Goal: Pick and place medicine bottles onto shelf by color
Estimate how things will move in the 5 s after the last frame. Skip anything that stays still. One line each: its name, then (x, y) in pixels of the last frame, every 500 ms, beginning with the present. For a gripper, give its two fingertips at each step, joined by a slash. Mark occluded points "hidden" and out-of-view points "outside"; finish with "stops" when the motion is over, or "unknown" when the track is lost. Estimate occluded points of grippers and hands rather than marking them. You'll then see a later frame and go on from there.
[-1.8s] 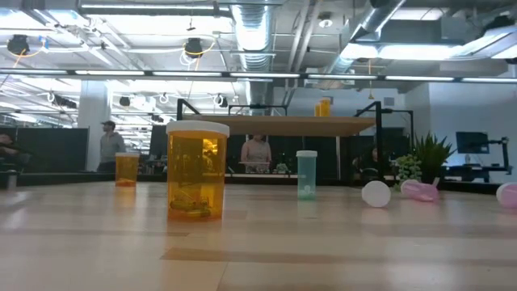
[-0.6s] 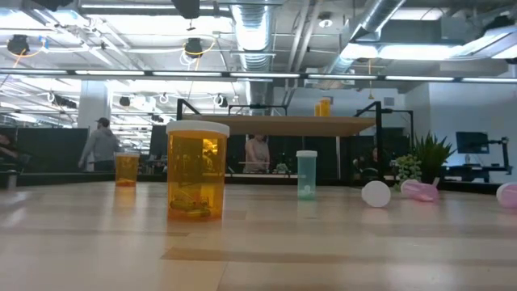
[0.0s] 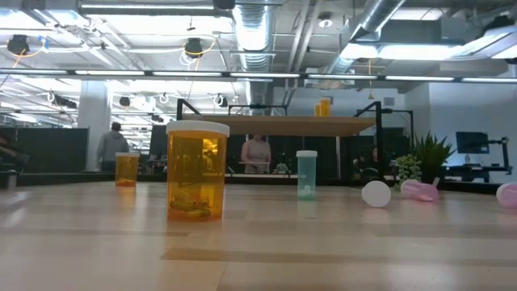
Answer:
robot's left gripper: outside outside outside outside outside (265, 9)/outside (262, 15)/(264, 5) (263, 12)/(263, 1) stops

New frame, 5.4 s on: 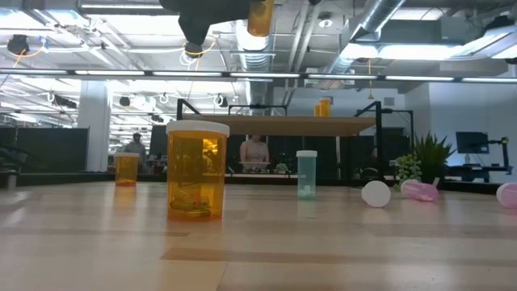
slim amber pill bottle: (261, 10) (263, 6) (264, 2) (265, 1) (265, 1) (265, 4) (266, 8) (272, 24) (289, 31) (310, 41) (331, 62)
robot's left gripper: (264, 9)/outside (264, 9)/outside outside outside outside outside (262, 19)/outside (223, 11)/outside (219, 11)/outside (219, 12)/outside outside
robot's right gripper: outside outside outside outside outside outside outside (276, 5)/(275, 19) (287, 10)/(287, 20) (317, 33)/(318, 40) (335, 57)/(338, 62)

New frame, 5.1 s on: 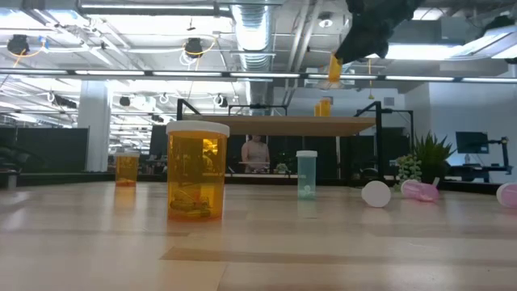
slim amber pill bottle: (335, 66) (333, 81) (329, 102) stops
robot's left gripper: outside outside outside outside outside outside outside outside (200, 5)/outside (200, 5)/outside (193, 38)/(189, 13)
robot's right gripper: (335, 57)/(338, 62) (331, 72)/(335, 76) (326, 99)/(330, 102) (327, 100)/(331, 103) (329, 100)/(333, 103) (324, 97)/(331, 102) (324, 89)/(333, 97) (344, 52)/(350, 64) outside/(368, 15) outside outside

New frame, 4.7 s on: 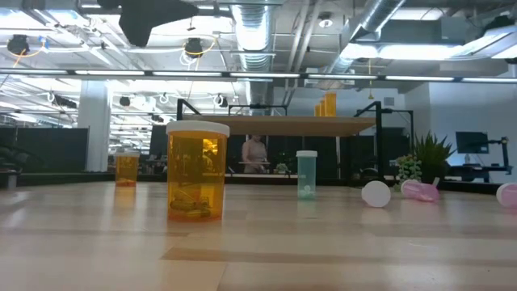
robot's left gripper: (198, 11)/outside (194, 47)/(192, 24) (190, 60)/(190, 41) (190, 66)/(191, 48) (190, 66)/(191, 48) (188, 69)/(190, 52) (193, 45)/(188, 17) (204, 26)/outside (212, 72)/(193, 46) (199, 94)/(164, 68) (206, 131)/(172, 119)
robot's right gripper: outside outside outside/(299, 16) outside/(298, 21) outside/(299, 23) (309, 6)/(299, 33) (309, 6)/(300, 33) (313, 11)/(303, 36) outside outside outside

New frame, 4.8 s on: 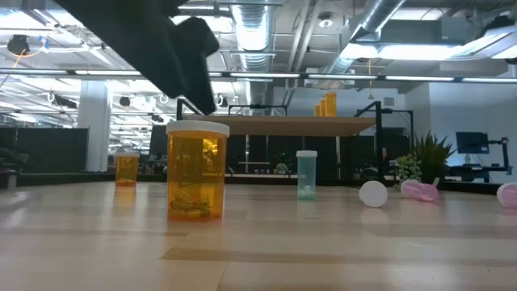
wide amber pill bottle: (197, 170) (197, 170) (197, 170) (198, 169) (205, 138) (222, 65) (239, 19) (231, 53) (225, 94) (222, 104) (220, 106)
robot's left gripper: (210, 114)/(179, 100) (213, 147)/(180, 142) (210, 155)/(175, 155) (206, 155)/(180, 155) (209, 140)/(184, 138) (235, 46)/(213, 31) (244, 16)/(238, 7) (226, 50)/(230, 45) (221, 94)/(227, 92) (218, 109)/(224, 108) (214, 111)/(221, 109)

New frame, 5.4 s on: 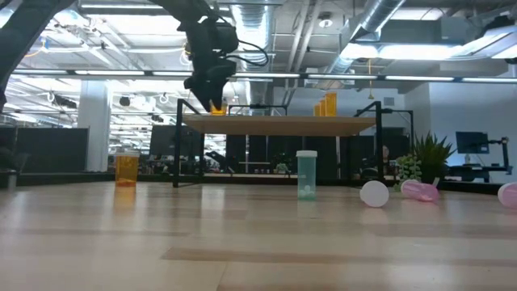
wide amber pill bottle: (127, 169) (127, 169) (127, 169) (127, 169) (127, 169) (127, 169) (127, 169) (128, 162) (131, 130) (141, 90) (167, 68)
robot's left gripper: (210, 112)/(218, 110) (202, 96)/(210, 95) (174, 68)/(181, 65) (126, 111)/(130, 111) (124, 135)/(130, 138) (125, 154)/(132, 156) (123, 158)/(128, 160) (124, 158)/(126, 159) (125, 138)/(128, 137) (137, 82)/(141, 78) (160, 60)/(165, 54)

